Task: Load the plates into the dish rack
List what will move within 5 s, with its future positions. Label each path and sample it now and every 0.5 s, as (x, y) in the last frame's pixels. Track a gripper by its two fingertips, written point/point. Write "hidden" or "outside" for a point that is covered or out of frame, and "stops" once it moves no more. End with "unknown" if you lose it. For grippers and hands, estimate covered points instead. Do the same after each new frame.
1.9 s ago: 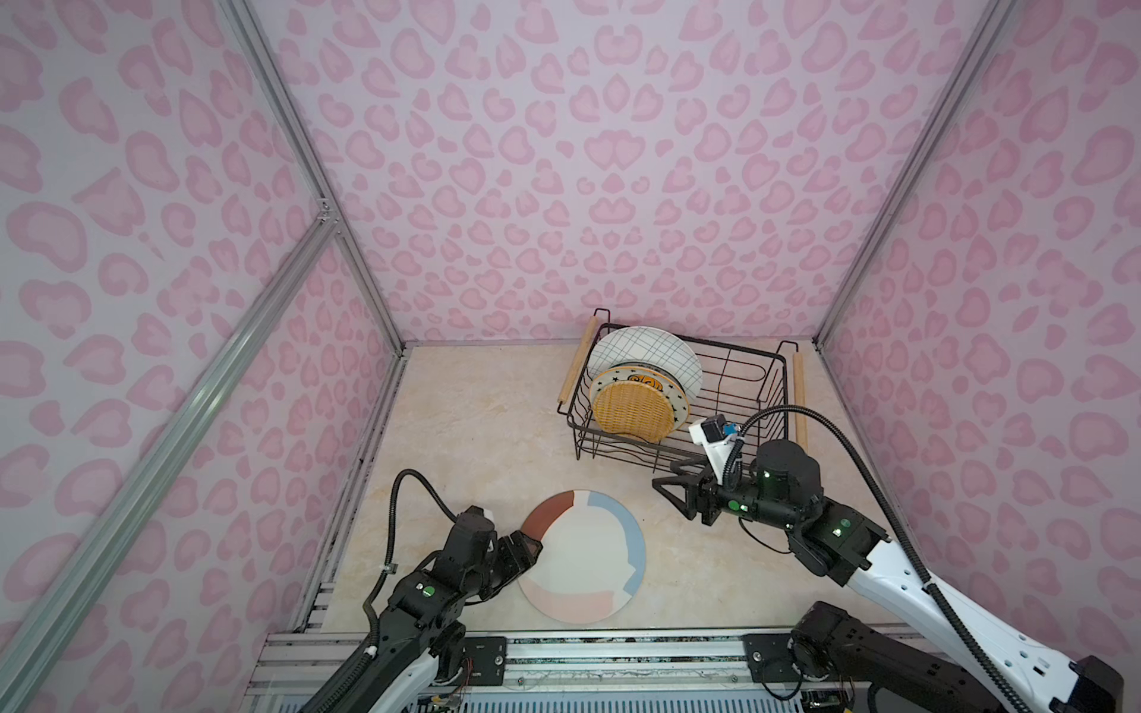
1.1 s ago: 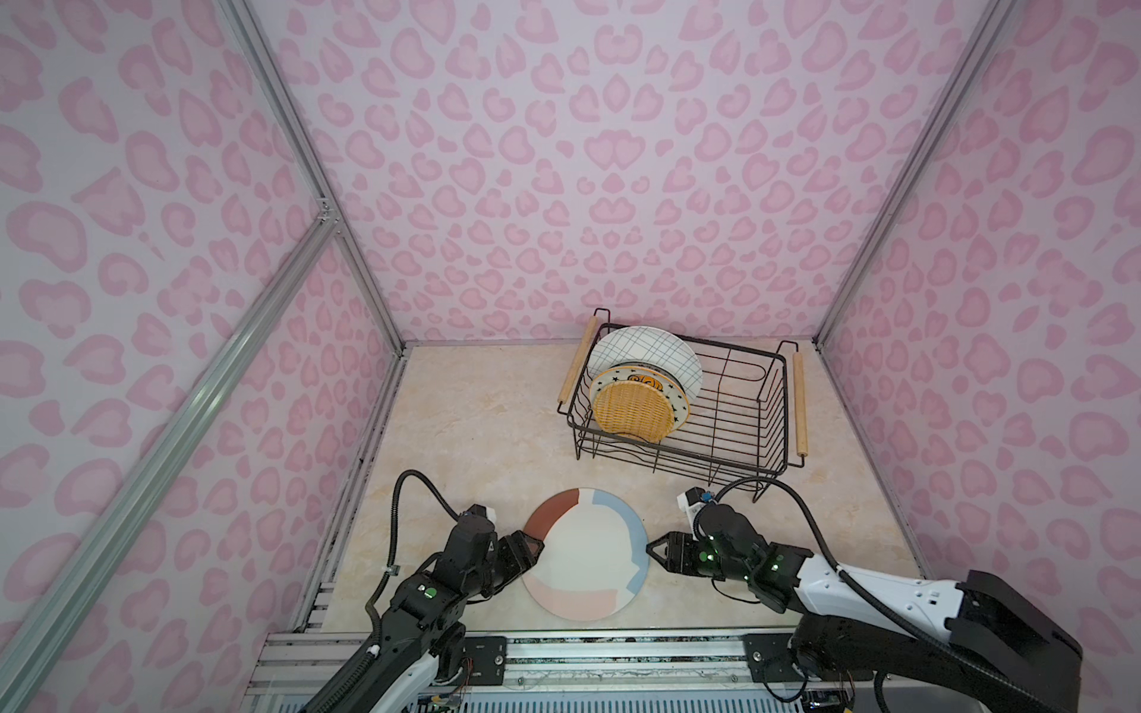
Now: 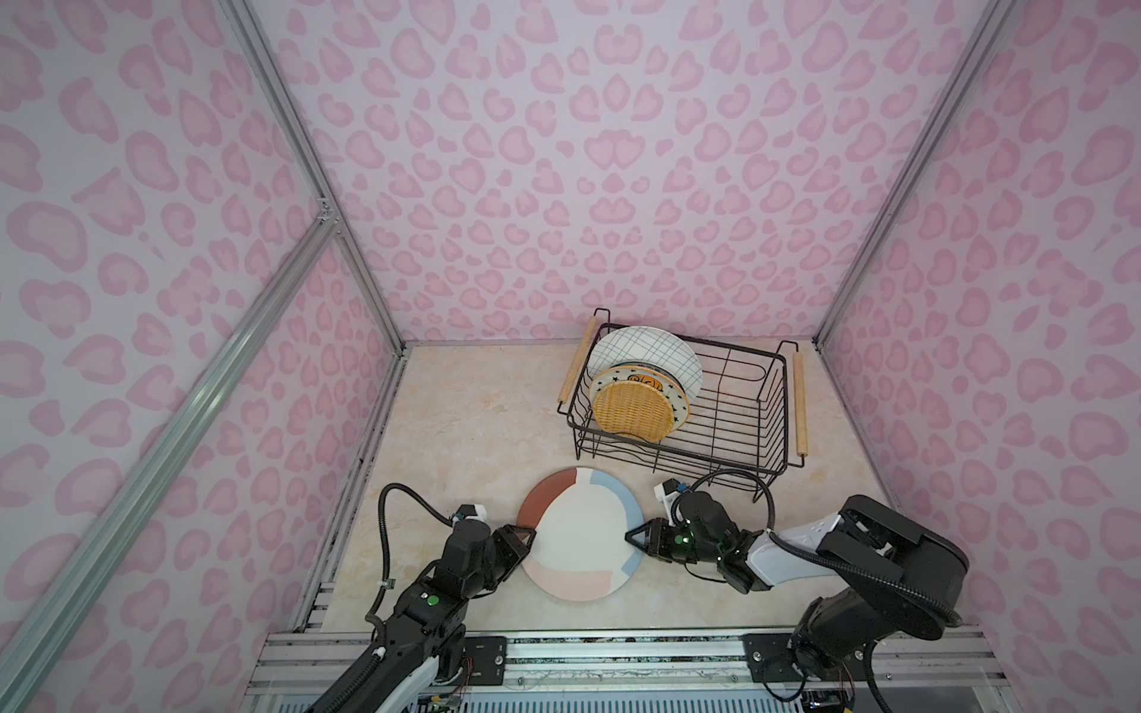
red, blue and pink rimmed plate: (579, 533) (578, 522) (578, 515) (579, 509) (580, 500) (585, 487) (587, 474) (603, 432) (657, 354) (667, 358) (653, 383)
robot's left gripper: (524, 548)/(537, 534) (523, 531)/(532, 520) (541, 515)/(542, 514) (542, 513)/(543, 511) (539, 502)/(540, 501) (543, 488)/(543, 487) (543, 483)/(543, 482) (531, 468)/(542, 467) (494, 461)/(525, 478) (491, 481)/(531, 493) (490, 487)/(530, 500)
robot's right gripper: (626, 538)/(632, 541) (623, 537)/(628, 540) (621, 543)/(626, 546) (617, 513)/(624, 519) (632, 487)/(634, 491) (637, 474)/(637, 477) (638, 468)/(638, 469) (655, 424)/(655, 425) (714, 350)/(715, 350) (706, 354)/(707, 353) (682, 373)/(683, 372)

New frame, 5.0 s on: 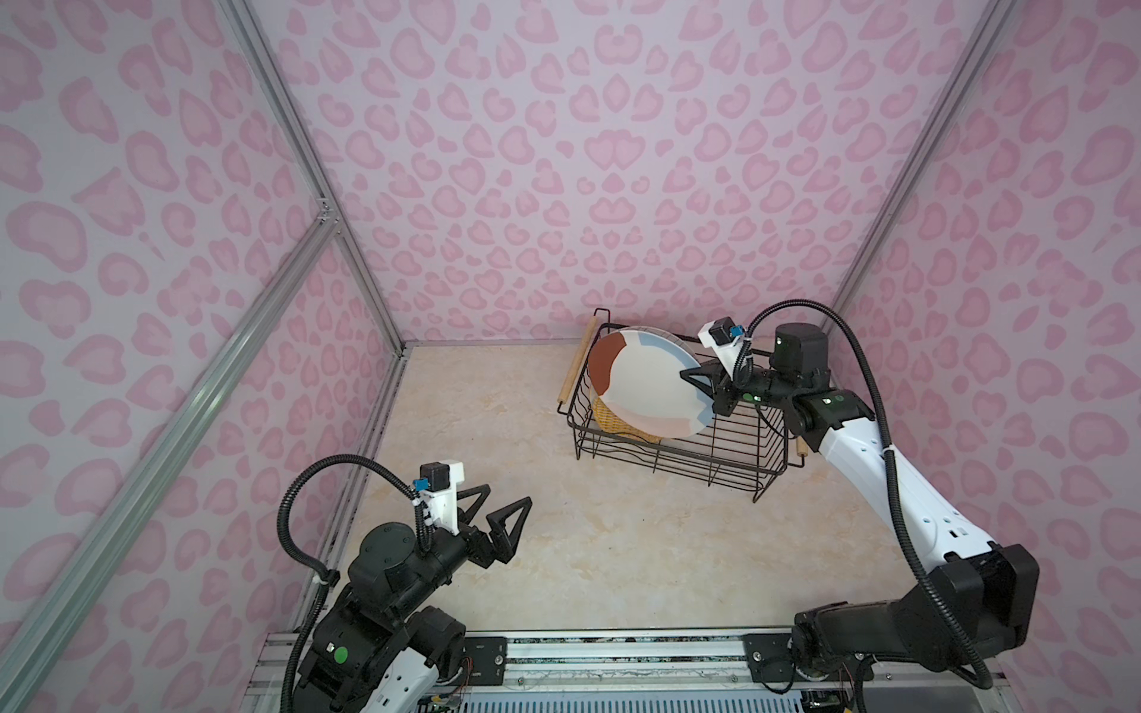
red, blue and pink rimmed plate: (653, 383) (647, 406) (644, 406) stops
robot's left gripper: (490, 487)/(530, 500) (491, 488)/(530, 501) (491, 488)/(531, 501) (491, 488)/(531, 501) (492, 488)/(531, 501) (493, 488)/(532, 501) (493, 488)/(532, 501) (493, 488)/(532, 502) (493, 488)/(532, 502) (494, 488)/(533, 501) (451, 465)/(498, 448)
robot's right gripper: (682, 373)/(683, 372) (670, 393)/(671, 391) (667, 389)/(667, 388) (663, 397)/(664, 396) (658, 396)/(658, 395) (656, 398)/(660, 388) (656, 388)/(663, 376) (658, 379)/(669, 360) (667, 367)/(691, 339) (722, 372)/(773, 359) (834, 415)/(883, 444)

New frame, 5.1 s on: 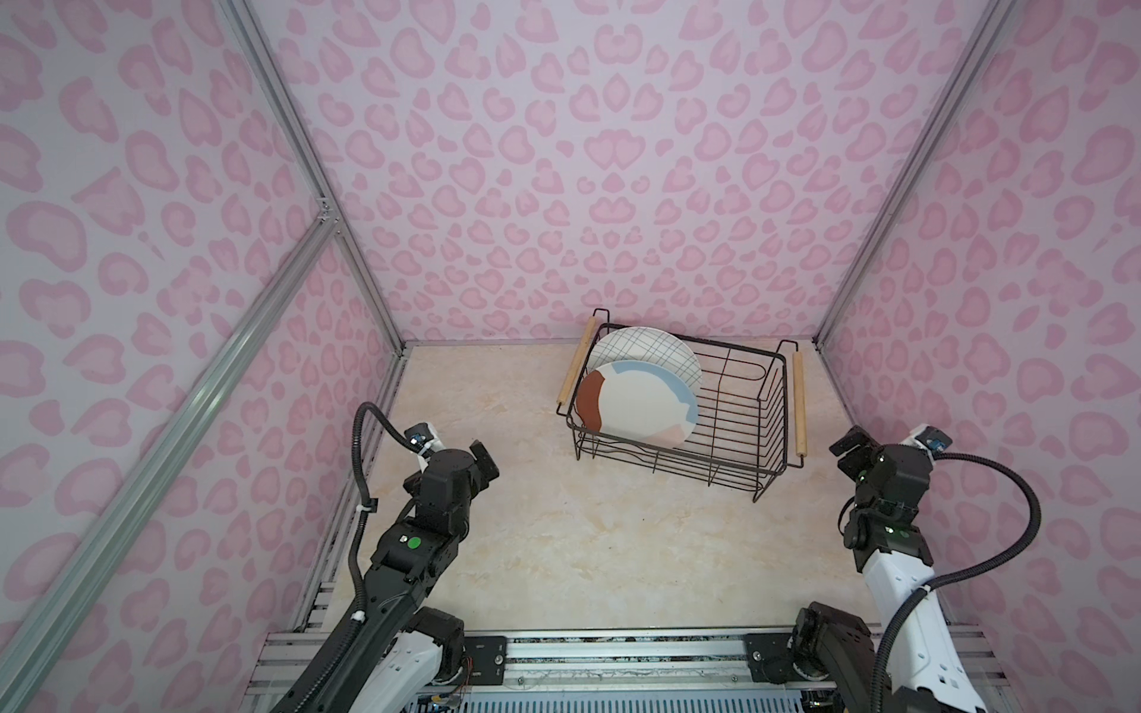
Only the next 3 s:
red, blue and pink rimmed plate: (636, 405) (633, 404) (625, 401) (611, 397) stops
black wire dish rack: (683, 405) (679, 405) (671, 404) (658, 403) stops
robot's left gripper: (431, 466)/(478, 444) (389, 491)/(432, 461) (396, 471)/(441, 448) (419, 451)/(464, 437) (423, 442)/(468, 431) stops
robot's right gripper: (854, 428)/(897, 464) (808, 441)/(850, 466) (766, 442)/(813, 453) (756, 434)/(804, 440) stops

